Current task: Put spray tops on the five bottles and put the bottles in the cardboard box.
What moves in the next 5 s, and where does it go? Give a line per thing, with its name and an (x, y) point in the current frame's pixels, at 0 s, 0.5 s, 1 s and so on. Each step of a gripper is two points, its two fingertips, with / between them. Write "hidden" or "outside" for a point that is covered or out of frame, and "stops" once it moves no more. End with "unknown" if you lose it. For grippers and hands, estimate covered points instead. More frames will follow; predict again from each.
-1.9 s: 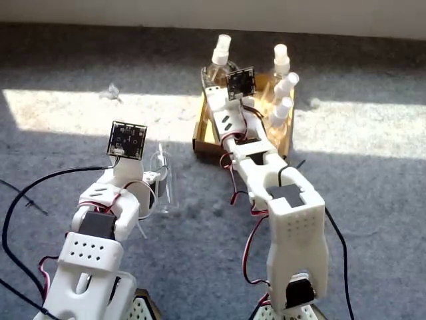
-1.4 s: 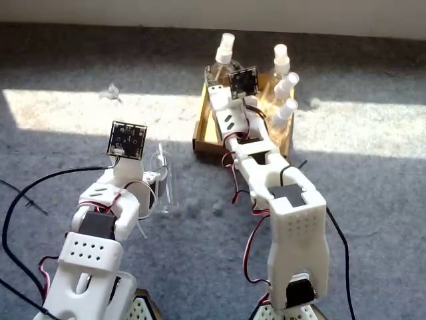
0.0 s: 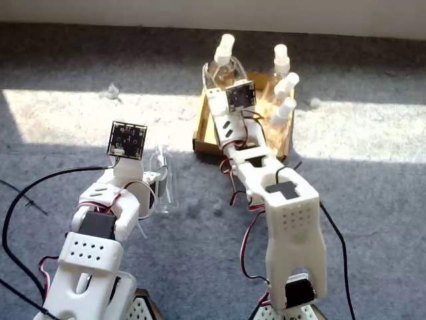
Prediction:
clear spray bottle with white top: (222, 73) (219, 81) (218, 80) (220, 80) (227, 84) (228, 85) hidden (228, 85) stops
left gripper: (130, 167)/(165, 168) (130, 167)/(165, 168) (130, 167)/(165, 168) (130, 167)/(165, 168) (130, 166)/(165, 167) (130, 165)/(165, 165) (102, 155)/(140, 155) (61, 141)/(102, 139) outside outside outside
right gripper: (206, 64)/(232, 57) (204, 73)/(228, 64) (204, 73)/(228, 63) (204, 73)/(233, 62) (208, 70)/(245, 59) (208, 45)/(249, 32) (194, 45)/(237, 26) (164, 104)/(203, 80) (153, 163)/(183, 145) (149, 173)/(177, 157) (148, 181)/(174, 167)

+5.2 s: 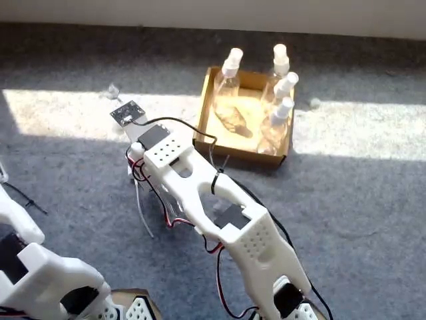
clear plastic bottle: (166, 185) (172, 191) (220, 235) (232, 234) (244, 233) (256, 232) (256, 232) (256, 232) (255, 232) (255, 229) (255, 227)
left gripper: outside outside outside outside outside (91, 184)/(118, 187) (93, 184)/(119, 187) (94, 185)/(120, 187) (94, 185)/(120, 187) (96, 175)/(123, 178) (106, 162)/(133, 164)
right gripper: (150, 183)/(175, 169) (153, 183)/(179, 169) (197, 229)/(222, 213) (211, 227)/(237, 213) (225, 225)/(251, 213) (238, 223)/(266, 213) (238, 223)/(266, 213) (238, 224)/(265, 213) (238, 224)/(265, 213) (237, 220)/(265, 209) (236, 218)/(263, 206)

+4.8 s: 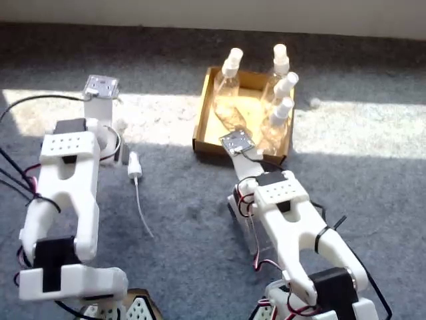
clear plastic bottle: (254, 225) (256, 229) (256, 229) (256, 229) hidden hidden (201, 193) stops
white spray top with tube: (136, 177) (136, 177) (136, 178) (135, 179) (127, 168) (116, 134) (119, 116) (145, 114) (162, 110) (157, 109) (156, 109)
left gripper: (99, 161)/(126, 163) (117, 162)/(144, 164) (123, 169)/(149, 172) (128, 172)/(145, 174) (122, 158)/(136, 159) (104, 122)/(126, 121) (105, 103)/(132, 101) (132, 99)/(159, 98) (149, 93)/(177, 94) (144, 93)/(171, 93) (143, 94)/(171, 93)
right gripper: (235, 216)/(263, 205) (237, 220)/(264, 208) (237, 221)/(264, 209) (237, 221)/(264, 209) (228, 214)/(255, 199) (196, 199)/(220, 182) (178, 190)/(196, 171) (177, 186)/(193, 167) stops

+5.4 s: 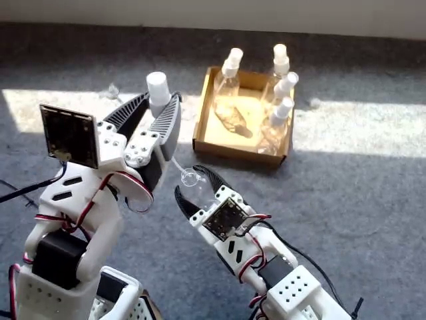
clear plastic bottle: (202, 193) (202, 193) (202, 193) (202, 193) (202, 193) (206, 191) (210, 189) (212, 188) (213, 186) (213, 184) (208, 187)
white spray top with tube: (162, 109) (164, 115) (165, 111) (160, 110) (156, 109) (175, 129) (194, 149) (206, 162) (209, 162) (208, 160) (200, 166)
left gripper: (149, 93)/(178, 93) (154, 100)/(180, 101) (155, 94)/(182, 96) (149, 93)/(176, 94) (145, 92)/(170, 93) (164, 114)/(189, 117) (183, 135)/(208, 141) (196, 150)/(219, 157) (197, 149)/(224, 167) (180, 137)/(214, 161) (156, 125)/(192, 136)
right gripper: (178, 186)/(194, 167) (178, 186)/(194, 167) (178, 186)/(194, 167) (178, 186)/(194, 167) (178, 186)/(194, 167) (184, 182)/(204, 164) (189, 179)/(215, 162) (193, 177)/(221, 160) (194, 175)/(220, 158) (192, 174)/(216, 157) (186, 179)/(207, 160)

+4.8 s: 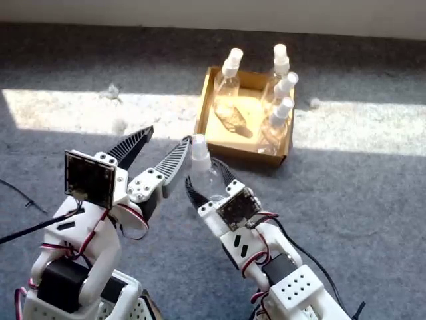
clear plastic bottle: (209, 186) (208, 189) (210, 187) (210, 186) (210, 186) (210, 186) (210, 186) (210, 186) (210, 186) (207, 178) (199, 157)
white spray top with tube: (202, 162) (196, 171) (200, 169) (200, 167) (200, 167) (201, 167) (201, 166) (200, 166) (201, 166) (201, 155) (198, 128)
left gripper: (152, 126)/(190, 137) (162, 124)/(196, 135) (180, 130)/(211, 145) (143, 117)/(178, 123) (156, 131)/(190, 141) (155, 128)/(188, 139) (173, 141)/(205, 156) (179, 145)/(211, 163) (134, 145)/(169, 155) (97, 149)/(134, 151) (105, 153)/(142, 156)
right gripper: (188, 177)/(211, 159) (184, 182)/(202, 162) (188, 178)/(208, 160) (188, 177)/(206, 159) (188, 177)/(206, 159) (188, 177)/(206, 159) (188, 177)/(206, 159) (188, 177)/(206, 159) (188, 177)/(208, 158) (186, 166)/(208, 149) (180, 141)/(204, 128)

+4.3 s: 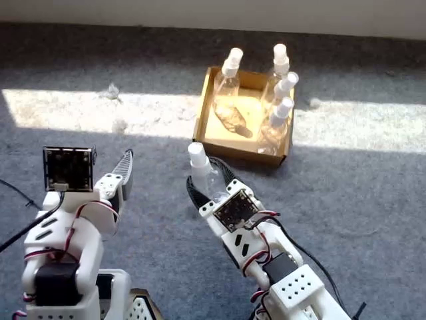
clear plastic bottle: (210, 186) (202, 165) (195, 144) (191, 137) (191, 149) (188, 156) (191, 159) (193, 159) (200, 158) (191, 161) (186, 164)
white spray top with tube: (202, 166) (199, 139) (196, 112) (196, 102) (195, 116) (192, 125) (197, 130) (199, 130) (206, 126) (197, 131) (193, 135)
left gripper: (94, 148)/(130, 149) (102, 152)/(139, 154) (110, 155)/(147, 159) (124, 159)/(165, 168) (140, 161)/(185, 180) (144, 160)/(187, 185) (148, 160)/(191, 187) (147, 160)/(190, 185) (144, 161)/(189, 181) (150, 162)/(191, 188) (153, 162)/(193, 191)
right gripper: (189, 176)/(209, 157) (183, 151)/(206, 136) (176, 126)/(202, 115) (173, 118)/(201, 109) (172, 133)/(199, 124) (170, 142)/(198, 131) (173, 144)/(203, 133) (175, 143)/(205, 132) (181, 138)/(213, 129) (172, 144)/(204, 133) (168, 147)/(200, 136)

